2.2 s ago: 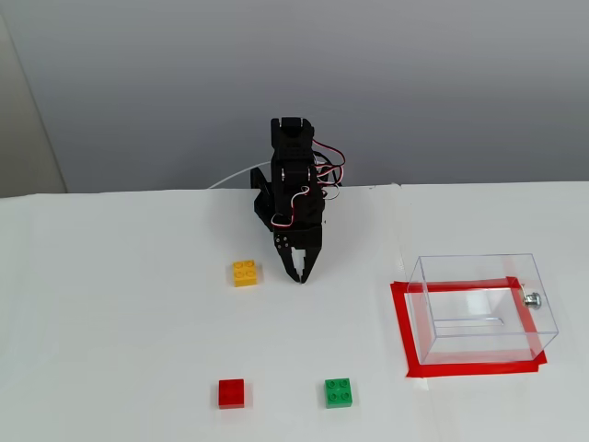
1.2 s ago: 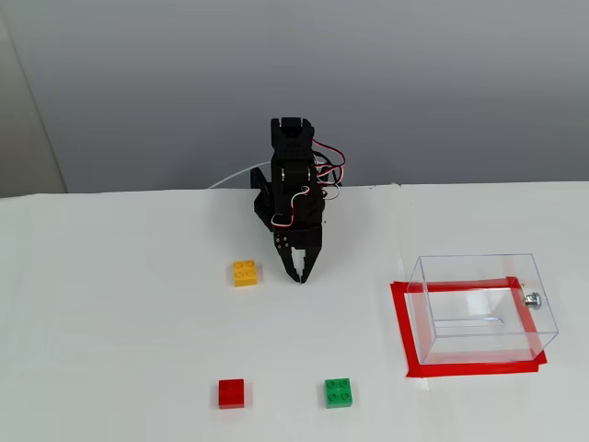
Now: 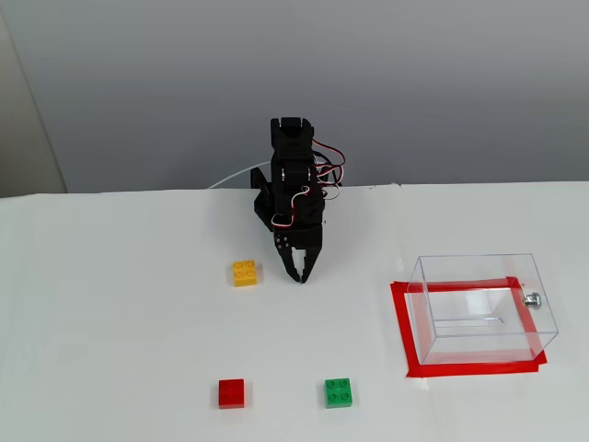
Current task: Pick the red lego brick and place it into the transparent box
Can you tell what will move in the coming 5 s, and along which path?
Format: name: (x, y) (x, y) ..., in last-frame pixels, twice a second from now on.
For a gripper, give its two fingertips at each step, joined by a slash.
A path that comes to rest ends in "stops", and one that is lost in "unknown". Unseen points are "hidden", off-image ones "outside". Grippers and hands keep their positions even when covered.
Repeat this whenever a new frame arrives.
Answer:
gripper: (301, 286)/(301, 286) (305, 291)/(305, 291) (299, 289)/(299, 289) (275, 314)/(275, 314) (261, 351)/(261, 351) (234, 370)/(234, 370) (232, 377)/(220, 378) (231, 385)/(198, 389) (233, 389)/(201, 394) (232, 388)/(200, 391) (237, 393)/(204, 395)

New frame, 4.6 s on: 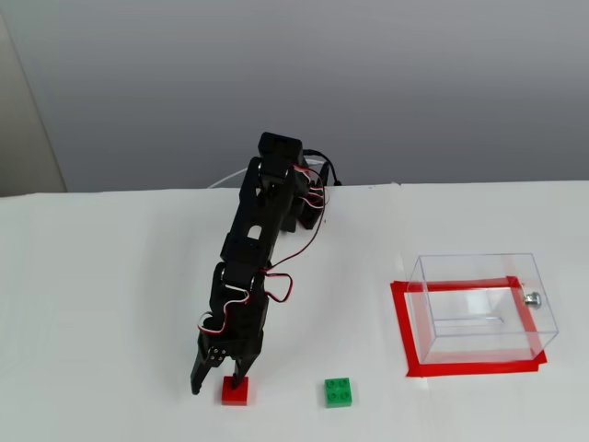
red lego brick: (235, 390) (234, 391) (234, 391) (234, 391) (234, 391) (234, 391) (235, 390) (249, 365) (318, 319) (401, 295) (434, 290)
gripper: (231, 388)/(199, 391) (242, 393)/(210, 396) (248, 387)/(216, 389) (248, 388)/(216, 390) (248, 389)/(217, 391) (249, 389)/(226, 391) (249, 389)/(228, 390) (258, 368)/(235, 369) (326, 324)/(304, 329) (403, 298)/(388, 308) (461, 286)/(452, 300)

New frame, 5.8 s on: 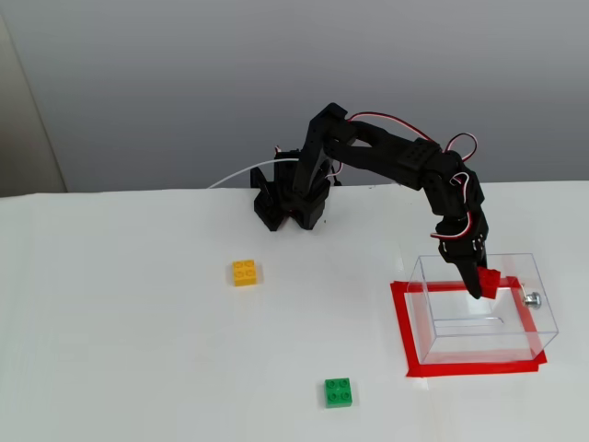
red lego brick: (487, 283) (477, 305) (472, 320) stops
gripper: (482, 272)/(480, 287) (484, 270)/(483, 290) (482, 273)/(480, 289) (466, 278)/(466, 278) (395, 279)/(395, 279) (331, 271)/(331, 271) (312, 277)/(312, 277) (307, 282)/(306, 282) (301, 302)/(301, 302) (303, 302)/(303, 302) (303, 289)/(303, 289)

